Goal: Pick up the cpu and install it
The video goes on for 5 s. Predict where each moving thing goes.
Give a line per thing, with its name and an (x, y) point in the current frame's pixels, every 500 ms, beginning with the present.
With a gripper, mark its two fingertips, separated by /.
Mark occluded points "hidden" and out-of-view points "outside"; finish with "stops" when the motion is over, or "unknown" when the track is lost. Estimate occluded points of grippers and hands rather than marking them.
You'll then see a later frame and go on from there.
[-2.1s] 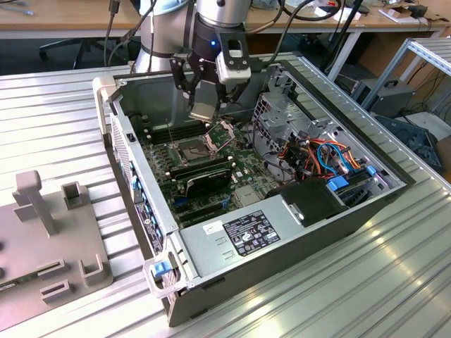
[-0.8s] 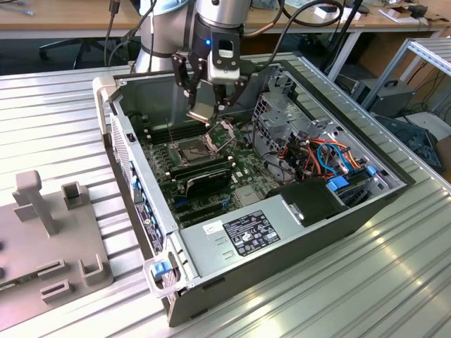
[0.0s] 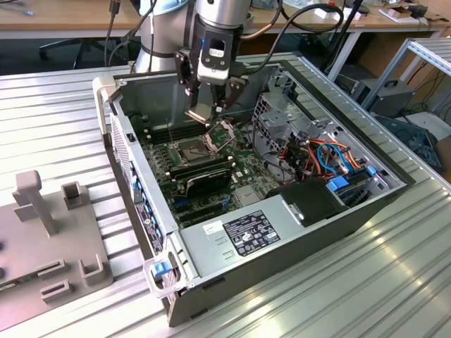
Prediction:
gripper: (213, 118)/(194, 107) (212, 119)/(195, 107) (212, 119)/(195, 107) (211, 120)/(196, 107) (211, 120)/(196, 107) (210, 121)/(196, 107) (209, 121)/(197, 107) (208, 122)/(198, 107) (208, 122)/(199, 108) (210, 123)/(200, 108) (209, 127)/(200, 112)

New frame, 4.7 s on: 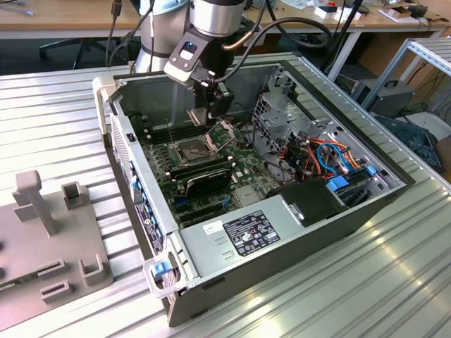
silver square CPU: (199, 116) (199, 120) (198, 124) (197, 127) (197, 127) (197, 128) (197, 130) (197, 132) (196, 135) stops
gripper: (210, 124)/(200, 109) (209, 128)/(199, 114) (208, 132)/(198, 118) (207, 135)/(198, 121) (207, 135)/(198, 121) (207, 136)/(198, 121) (207, 137)/(198, 122) (206, 139)/(197, 125) (206, 142)/(197, 127) stops

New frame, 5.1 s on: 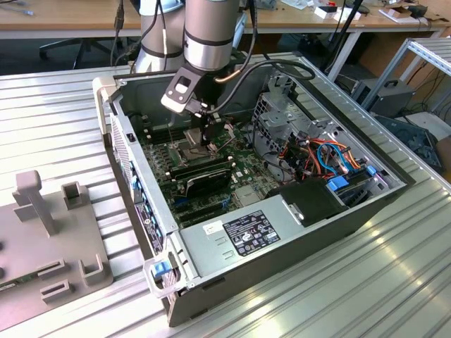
silver square CPU: (196, 137) (195, 138) (194, 139) (194, 141) (194, 143) stops
gripper: (205, 143)/(196, 129) (204, 143)/(195, 129) (204, 145)/(194, 131) (203, 147)/(194, 133) (203, 148)/(194, 134) (203, 149)/(193, 135) (202, 151)/(193, 137) stops

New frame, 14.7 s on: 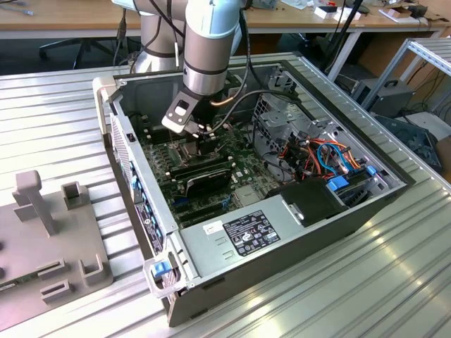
gripper: (200, 156)/(192, 143) (200, 156)/(192, 143) (200, 156)/(192, 143) (201, 157)/(191, 142) (201, 157)/(191, 141) (201, 156)/(192, 140) (202, 153)/(192, 138) (202, 151)/(192, 135) (202, 151)/(192, 135) (199, 147)/(195, 141) (197, 144)/(197, 144)

